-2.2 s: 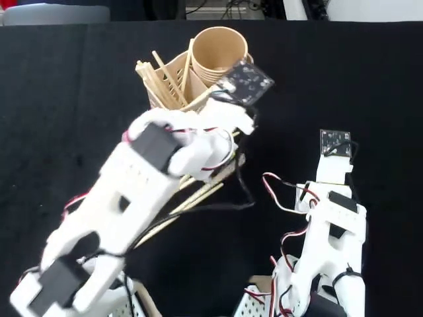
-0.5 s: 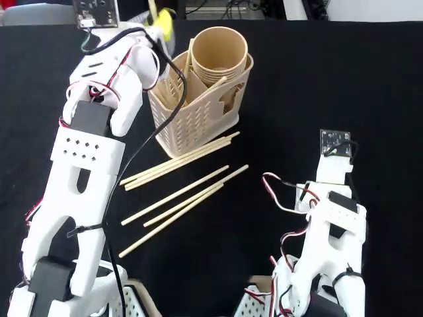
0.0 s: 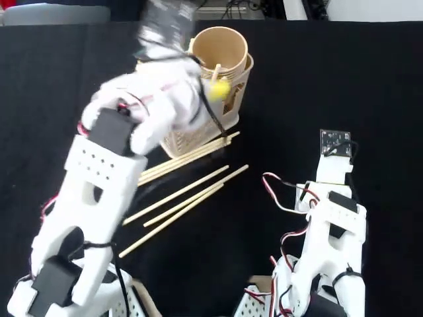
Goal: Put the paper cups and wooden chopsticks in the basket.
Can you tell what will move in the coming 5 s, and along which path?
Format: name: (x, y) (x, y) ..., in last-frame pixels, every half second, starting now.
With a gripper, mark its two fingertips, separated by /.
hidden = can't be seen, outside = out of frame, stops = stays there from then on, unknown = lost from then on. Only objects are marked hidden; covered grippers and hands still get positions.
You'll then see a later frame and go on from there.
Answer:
wooden chopstick: (196, 195) (196, 195) (196, 195) (197, 197) (197, 200) (193, 197) (175, 185) (141, 66) (147, 57) (151, 57) (166, 54)
left gripper: (200, 71)/(226, 85) (221, 165)/(241, 180) (230, 168)/(249, 179) (232, 172)/(244, 182) (233, 179)/(237, 184) (226, 176)/(231, 180) (202, 162)/(207, 166) (134, 1)/(145, 1) (131, 0)/(141, 0) (128, 0)/(138, 0) (138, 0)/(149, 0)

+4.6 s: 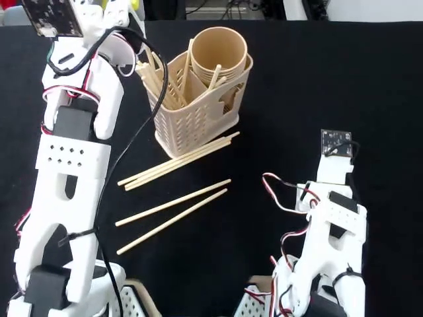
wooden chopstick: (151, 58) (170, 53) (169, 63) (181, 83) (190, 96) stops
wooden chopstick: (173, 203) (173, 203) (173, 203) (173, 203) (173, 203) (173, 203) (173, 203) (170, 202) (165, 201) (161, 200) (156, 163)
wooden chopstick: (172, 221) (172, 221) (172, 221) (172, 221) (172, 221) (172, 221) (171, 219) (168, 213) (165, 205) (161, 197) (160, 193)
left gripper: (127, 0)/(137, 0) (141, 0)/(152, 0) (150, 13)/(161, 13) (170, 82)/(188, 88) (191, 168)/(210, 182) (206, 189)/(221, 204) (212, 178)/(225, 189) (211, 177)/(221, 186) (207, 175)/(215, 182) (204, 174)/(209, 179) (187, 115)/(194, 118)

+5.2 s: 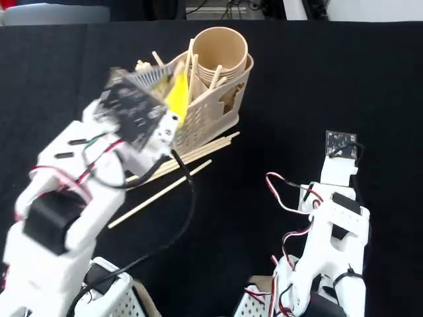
wooden chopstick: (153, 135) (155, 74) (170, 72) (196, 103) stops
wooden chopstick: (172, 160) (172, 160) (172, 160) (172, 160) (172, 160) (172, 160) (172, 160) (174, 164) (180, 171) (185, 181) (188, 207)
wooden chopstick: (187, 157) (187, 157) (187, 157) (187, 157) (187, 157) (187, 157) (187, 157) (186, 161) (185, 170) (184, 177) (180, 174)
wooden chopstick: (178, 166) (178, 166) (178, 166) (178, 166) (178, 166) (178, 166) (178, 166) (176, 170) (171, 179) (165, 188) (146, 193)
wooden chopstick: (177, 162) (177, 162) (177, 162) (177, 162) (177, 162) (177, 162) (177, 162) (174, 167) (168, 176) (163, 185) (143, 186)
left gripper: (174, 70)/(184, 71) (144, 6)/(156, 6) (143, 12)/(158, 13) (157, 72)/(184, 76) (133, 154)/(156, 165) (118, 177)/(137, 188) (124, 179)/(143, 192) (125, 185)/(141, 199) (125, 193)/(137, 206) (122, 205)/(130, 215) (98, 213)/(106, 222)

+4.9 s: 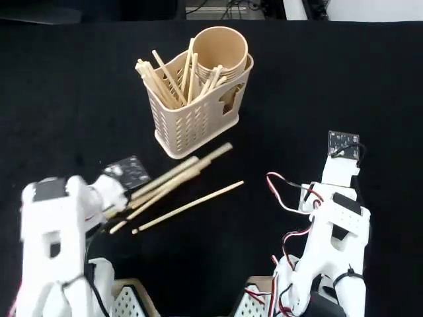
wooden chopstick: (202, 102) (202, 102) (196, 99) (193, 97) stops
wooden chopstick: (190, 96) (190, 96) (184, 91) (181, 88) stops
wooden chopstick: (197, 104) (197, 104) (190, 100) (185, 98) stops
wooden chopstick: (157, 199) (157, 192) (157, 192) (157, 192) (157, 192) (160, 193) (163, 193) stops
wooden chopstick: (182, 176) (174, 169) stops
wooden chopstick: (149, 195) (137, 187) (137, 183) (137, 181) (137, 182) (138, 184) (141, 186) (141, 187) (141, 187) stops
wooden chopstick: (145, 189) (135, 176) (125, 176) (120, 177) (122, 178) (123, 178) (123, 178) (123, 178) (123, 179) (122, 179) (112, 186)
beige plastic basket: (198, 103) (198, 103) (196, 97) (194, 94) stops
left gripper: (99, 213)/(106, 221) (96, 215)/(107, 227) (98, 216)/(111, 226) (100, 217)/(114, 225) (102, 217)/(117, 225) (109, 206)/(127, 215) (120, 189)/(142, 199) (120, 164)/(142, 170) (122, 147)/(141, 149) (127, 145)/(140, 145) (113, 163)/(120, 164)

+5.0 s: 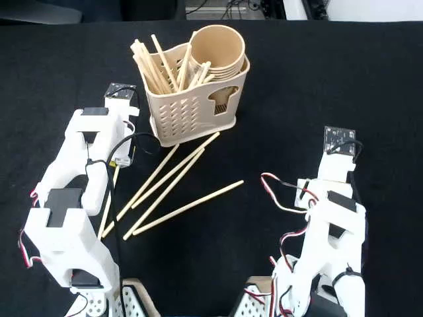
wooden chopstick: (164, 193) (164, 193) (164, 193) (164, 193) (164, 193) (164, 193) (164, 193) (164, 193) (162, 197) (161, 200) (145, 195)
wooden chopstick: (175, 170) (175, 170) (175, 170) (175, 170) (175, 170) (175, 170) (175, 170) (175, 170) (176, 173) (177, 176) (177, 180)
wooden chopstick: (112, 186) (93, 176) (129, 117) (164, 58) (175, 84) (181, 101) stops
left gripper: (113, 163)/(120, 164) (87, 145)/(93, 145) (109, 73)/(118, 73) (132, 0)/(143, 0) (148, 28)/(172, 32) (151, 73)/(180, 80) (141, 176)/(165, 182) (140, 199)/(161, 206) (144, 200)/(158, 207) (148, 202)/(156, 207) (133, 200)/(138, 205)

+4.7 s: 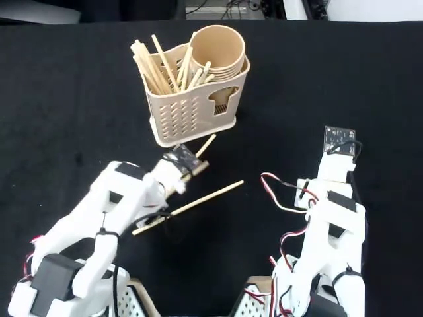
wooden chopstick: (160, 201) (135, 191) (111, 182) (126, 192) (132, 197) (132, 197) (132, 197) (132, 197) (132, 198) (137, 200) (140, 200)
wooden chopstick: (140, 190) (140, 190) (140, 190) (147, 195) (149, 197) (149, 197) (149, 197) (149, 197) (147, 196) (145, 195) (133, 188)
left gripper: (149, 202)/(155, 207) (121, 199)/(127, 204) (93, 195)/(99, 201) (109, 204)/(121, 213) (121, 194)/(139, 202) (133, 182)/(153, 189) (147, 176)/(167, 183) (153, 177)/(170, 183) (148, 184)/(162, 191) (143, 190)/(153, 198) (132, 182)/(140, 188)

